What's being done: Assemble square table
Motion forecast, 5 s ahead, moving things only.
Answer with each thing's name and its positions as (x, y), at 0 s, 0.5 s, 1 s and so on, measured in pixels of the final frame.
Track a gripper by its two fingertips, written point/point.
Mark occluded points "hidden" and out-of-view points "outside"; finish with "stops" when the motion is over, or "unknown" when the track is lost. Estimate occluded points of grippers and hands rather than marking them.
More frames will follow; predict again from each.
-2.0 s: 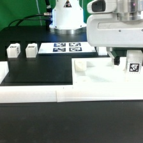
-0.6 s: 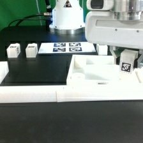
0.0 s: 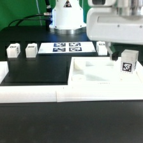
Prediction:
gripper: (118, 61)/outside (125, 44)/outside (124, 45)/outside (119, 42)/outside (106, 47)/(130, 45) (104, 48)/(127, 45) (99, 45)/(119, 44) (96, 45)/(116, 44) (96, 47)/(115, 47) (94, 49)/(113, 49) (96, 49)/(111, 50)

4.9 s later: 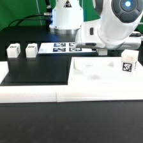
white table leg with tags: (102, 48) (102, 48) (101, 47) (100, 37) (93, 25) (88, 25) (71, 21) (56, 20) (72, 29) (88, 39) (78, 45)
gripper: (94, 49)/(113, 50) (99, 49)/(107, 50) (98, 49)/(107, 49) (94, 33)/(103, 33) (89, 23)/(100, 22) (85, 22)/(96, 21) (61, 10)/(75, 10) (47, 10)/(61, 11) (69, 28)/(83, 28) (84, 28)/(98, 28) (62, 37)/(76, 37)

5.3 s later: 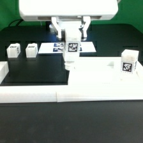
white table leg with tags: (129, 65) (129, 65) (129, 65) (130, 64) (130, 64) (130, 64) (130, 64) (130, 64) (130, 64) (131, 63) (132, 63)
white table leg with tags: (72, 49) (77, 54) (83, 59) (84, 62) (85, 63) (85, 63) (85, 63) (85, 63) (85, 62) (84, 62) (83, 62)
gripper: (65, 40)/(78, 40) (71, 46)/(83, 46) (77, 52)/(89, 52) (77, 56)/(90, 55) (72, 56)/(95, 55) (70, 56)/(97, 55) (72, 54)/(101, 51) (77, 56)/(105, 50) (73, 61)/(101, 56) (77, 61)/(95, 58) (77, 60)/(90, 59)

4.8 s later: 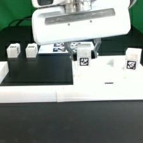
white table leg with tags: (84, 62) (82, 63) (83, 63) (82, 63) (81, 63) (83, 63) (82, 64) (82, 64) (82, 64) (81, 64) (79, 64)
gripper: (78, 60)/(91, 59) (76, 61)/(86, 62) (82, 62)/(84, 64) (77, 62)/(96, 62) (71, 63)/(99, 61) (76, 62)/(95, 60) (77, 62)/(89, 62) (81, 61)/(84, 64) (76, 60)/(91, 63) (67, 63)/(94, 62) (66, 64)/(90, 61)

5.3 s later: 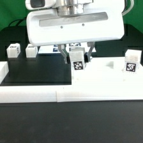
white table leg with tags: (78, 64) (81, 64) (83, 64) (83, 65) (82, 65) (81, 65) (82, 65) (85, 65) (83, 65) stops
gripper: (72, 63)/(85, 62) (76, 62)/(86, 64) (82, 61)/(84, 65) (78, 61)/(97, 64) (70, 63)/(98, 63) (72, 64)/(91, 62) (76, 63)/(88, 63) (85, 63)/(90, 68) (88, 63)/(90, 68) (77, 58)/(97, 63) (71, 64)/(99, 65)

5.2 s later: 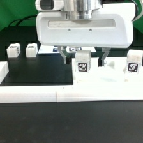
gripper: (71, 64)/(99, 66) (81, 64)/(91, 66) (84, 64)/(86, 68) (83, 64)/(88, 70) (77, 65)/(96, 69) (74, 67)/(102, 67) (79, 67)/(90, 69) (84, 67)/(88, 71) (88, 67)/(85, 73) (78, 64)/(92, 71) (70, 67)/(96, 69)

